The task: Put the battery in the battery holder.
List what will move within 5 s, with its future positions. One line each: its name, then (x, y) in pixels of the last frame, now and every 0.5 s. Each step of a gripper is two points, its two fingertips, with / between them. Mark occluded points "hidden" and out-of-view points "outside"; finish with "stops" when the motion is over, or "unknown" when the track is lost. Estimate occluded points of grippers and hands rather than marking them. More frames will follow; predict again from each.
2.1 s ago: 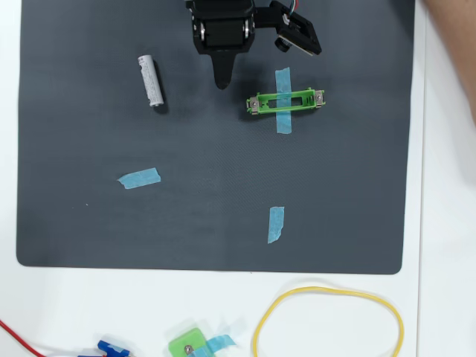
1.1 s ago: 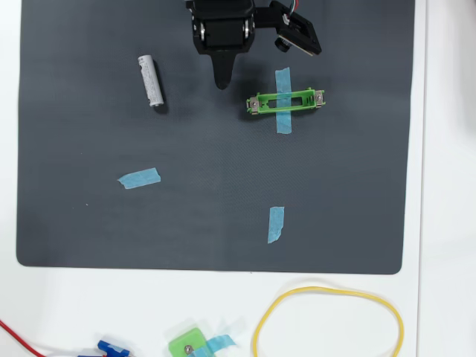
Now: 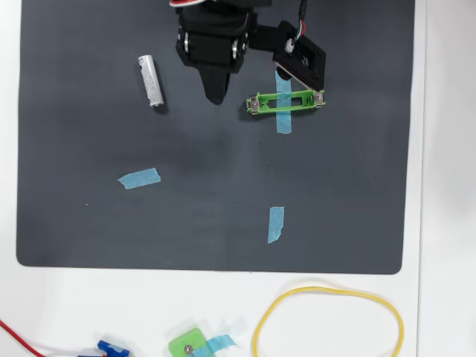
gripper: (218, 110)/(218, 110) (158, 105)/(158, 105) (162, 82)/(162, 82) (171, 49)/(192, 49) (177, 55)/(198, 54) (173, 68)/(194, 66) (173, 70)/(193, 67) (170, 68)/(191, 66) (172, 70)/(192, 68) (173, 68)/(193, 66) (172, 71)/(191, 70)

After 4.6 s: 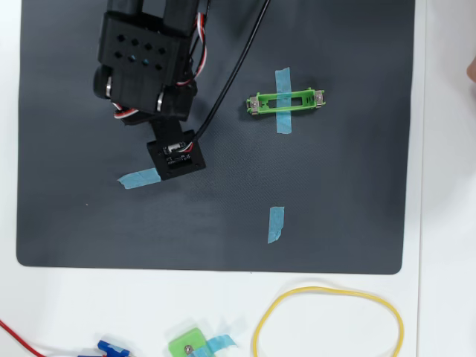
white cylindrical battery: hidden hidden hidden hidden (188, 111) (218, 126) (267, 109) (284, 102) (289, 96) (294, 93) (295, 100)
gripper: (174, 67)/(193, 66) (172, 72)/(187, 71) (169, 74)/(175, 74) (182, 81)/(187, 79) (196, 105)/(201, 101) (238, 132)/(239, 126) (281, 107)/(280, 101) (289, 103)/(289, 97) (285, 91)/(284, 85) (298, 96)/(297, 90) (299, 98)/(299, 93)

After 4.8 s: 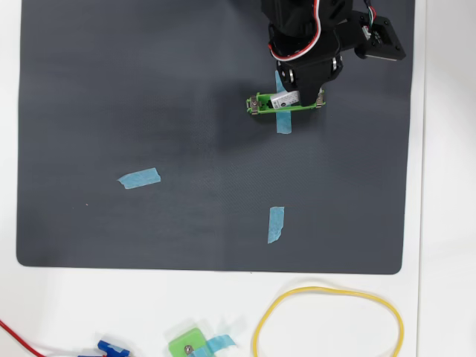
white cylindrical battery: (296, 97) (292, 103) (288, 104) stops
gripper: (297, 95)/(296, 89) (299, 103)/(298, 97) (285, 100)/(285, 94) (287, 98)/(287, 93) (287, 98)/(287, 93) (287, 98)/(287, 93) (287, 98)/(287, 91) (287, 99)/(287, 78) (287, 97)/(287, 97) (288, 91)/(288, 91) (300, 82)/(300, 82)

